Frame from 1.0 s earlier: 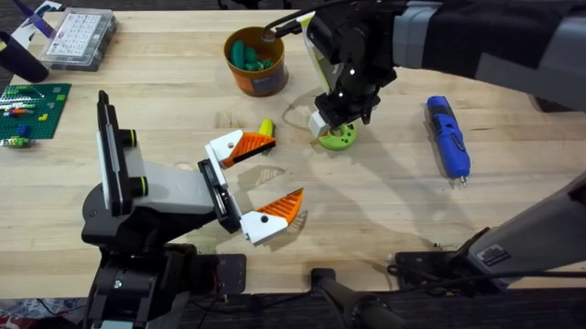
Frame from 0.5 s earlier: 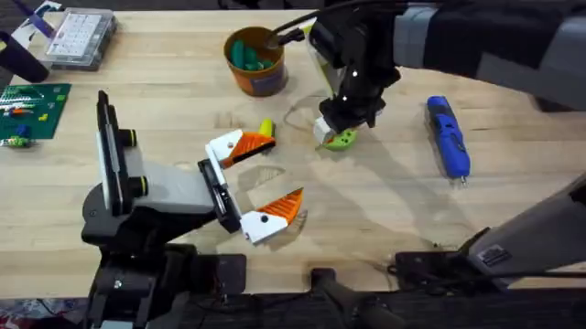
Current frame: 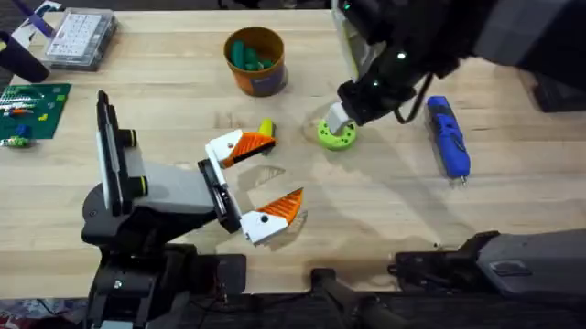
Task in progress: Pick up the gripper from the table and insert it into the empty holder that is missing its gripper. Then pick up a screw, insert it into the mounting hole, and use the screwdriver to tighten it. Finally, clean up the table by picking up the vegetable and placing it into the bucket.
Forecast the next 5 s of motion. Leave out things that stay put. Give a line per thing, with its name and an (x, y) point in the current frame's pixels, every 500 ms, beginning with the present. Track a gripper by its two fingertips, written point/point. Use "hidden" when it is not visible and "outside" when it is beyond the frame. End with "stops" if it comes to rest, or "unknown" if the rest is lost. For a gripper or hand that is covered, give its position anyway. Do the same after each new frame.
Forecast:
robot's right gripper: (340, 127)/(361, 116) (350, 125)/(371, 117) (342, 130)/(361, 123) (347, 125)/(351, 123) (348, 127)/(352, 125) (348, 128)/(351, 126) (354, 134)/(354, 134) (358, 113)/(358, 113) (347, 86)/(347, 86) (297, 95)/(297, 95) (270, 100)/(270, 100)

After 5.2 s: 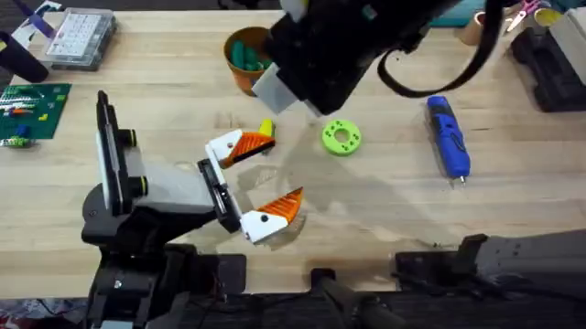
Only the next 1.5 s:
robot's right gripper: (271, 97)/(271, 97) (252, 122)/(252, 122) (229, 134)/(229, 134) (217, 128)/(217, 128)

